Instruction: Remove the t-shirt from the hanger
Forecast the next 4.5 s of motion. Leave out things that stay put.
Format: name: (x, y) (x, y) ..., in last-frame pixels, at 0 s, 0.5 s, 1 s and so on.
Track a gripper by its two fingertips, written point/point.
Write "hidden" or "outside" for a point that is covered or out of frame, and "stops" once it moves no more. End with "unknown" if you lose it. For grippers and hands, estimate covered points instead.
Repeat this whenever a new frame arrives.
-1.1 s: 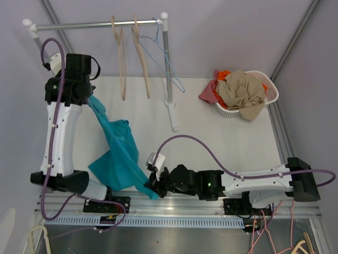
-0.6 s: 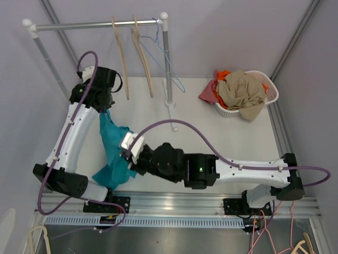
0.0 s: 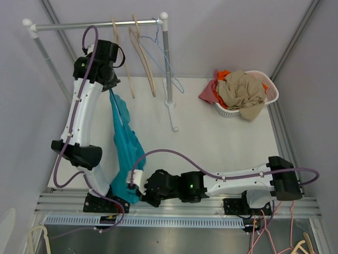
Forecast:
teal t-shirt: (127, 151) (145, 150) (182, 112) (237, 69) (235, 93) stops
light blue wire hanger: (120, 125) (114, 162) (111, 149) (106, 119) (92, 74) (94, 70) (95, 64) (97, 56) (100, 61) (93, 61)
robot's left gripper: (108, 87)/(108, 87) (118, 141)/(118, 141) (112, 130)/(112, 130) (99, 97)/(99, 97) (82, 52)/(82, 52) (87, 54)/(87, 54) (89, 48)/(89, 48) (92, 34)/(92, 34) (94, 50)/(102, 47) (65, 63)/(87, 56)
robot's right gripper: (140, 199)/(140, 199) (176, 135)/(176, 135) (203, 52)/(203, 52) outside (239, 78)/(239, 78) (233, 91)/(239, 94) (246, 77)/(262, 85) (246, 77)/(263, 85) (245, 74)/(262, 82) (238, 75)/(255, 82)

